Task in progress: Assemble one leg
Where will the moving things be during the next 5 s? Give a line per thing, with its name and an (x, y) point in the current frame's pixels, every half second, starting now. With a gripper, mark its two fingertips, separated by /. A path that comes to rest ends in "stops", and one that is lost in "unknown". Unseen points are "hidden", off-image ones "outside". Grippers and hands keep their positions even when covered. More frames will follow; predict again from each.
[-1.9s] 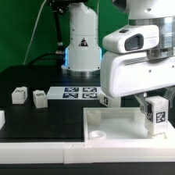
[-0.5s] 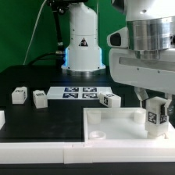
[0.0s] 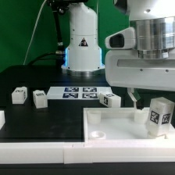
robot gripper: (140, 110)/(173, 115) (143, 113)/(173, 110) (146, 115)/(173, 109) (150, 114)/(171, 110) (148, 112)/(167, 113) (145, 110)/(166, 116) (141, 109)/(173, 114) (141, 111)/(173, 111) (146, 113)/(173, 109) (150, 110)/(168, 112) (147, 109)/(161, 116)

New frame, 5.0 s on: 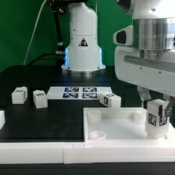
white table leg with tags: (157, 119) (158, 119) (158, 119) (158, 119) (158, 119) (158, 120) (157, 120) (157, 120) (157, 120) (157, 120) (154, 120)
white square tabletop: (127, 128) (127, 128) (127, 128) (127, 128) (127, 128) (127, 128) (127, 128) (127, 128) (127, 128) (126, 128) (124, 127)
robot gripper: (147, 109)/(161, 116) (146, 107)/(166, 117) (141, 110)/(173, 114) (142, 115)/(173, 110) (150, 114)/(170, 111) (148, 112)/(166, 115) (144, 110)/(165, 118) (142, 110)/(168, 118) (141, 113)/(172, 114) (141, 115)/(173, 112) (147, 115)/(167, 113)

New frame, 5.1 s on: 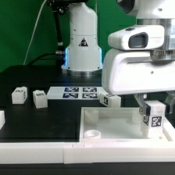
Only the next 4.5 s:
white table leg with tags: (153, 120) (154, 120) (156, 120) (157, 120) (157, 120) (157, 120) (157, 120) (153, 120) (148, 120) (144, 119)
white square tabletop: (123, 127) (124, 128) (126, 128) (127, 128) (127, 128) (127, 128) (127, 128) (123, 127) (119, 126) (116, 125)
robot gripper: (148, 115)/(165, 113) (144, 113)/(163, 116) (145, 111)/(161, 117) (145, 110)/(162, 118) (136, 112)/(173, 116) (139, 116)/(173, 114) (150, 116)/(169, 114) (141, 114)/(164, 116) (133, 112)/(158, 118) (127, 110)/(154, 119)

